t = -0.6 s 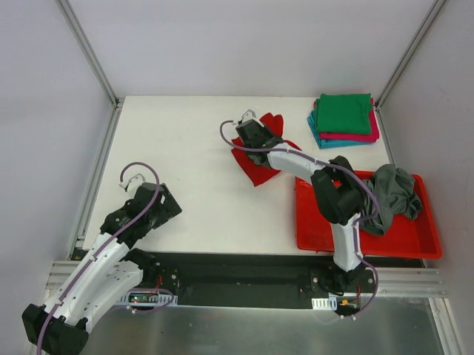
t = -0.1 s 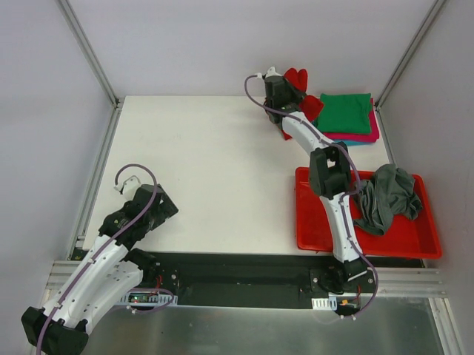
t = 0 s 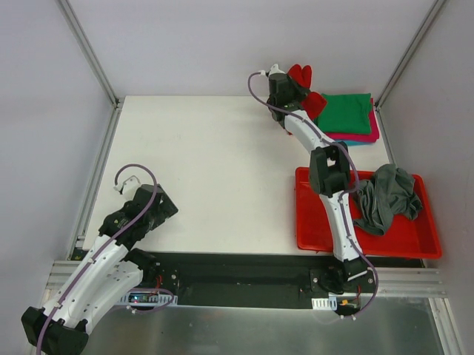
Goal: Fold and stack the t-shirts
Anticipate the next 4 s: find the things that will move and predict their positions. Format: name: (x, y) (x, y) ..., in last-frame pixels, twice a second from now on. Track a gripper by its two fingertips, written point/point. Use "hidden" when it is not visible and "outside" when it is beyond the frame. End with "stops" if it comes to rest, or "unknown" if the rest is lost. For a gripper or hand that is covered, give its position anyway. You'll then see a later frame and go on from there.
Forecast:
red t-shirt: (302, 99) (312, 93) (323, 86) (333, 90) (340, 98) (344, 106) (345, 109) stops
robot's right gripper: (308, 91)/(308, 91) (318, 88)/(318, 88) (330, 77)/(330, 77) (339, 80)/(339, 80) (357, 90)/(357, 90) (362, 104)/(375, 102) (342, 100)/(367, 101) (345, 101)/(365, 109) (347, 113)/(364, 123)

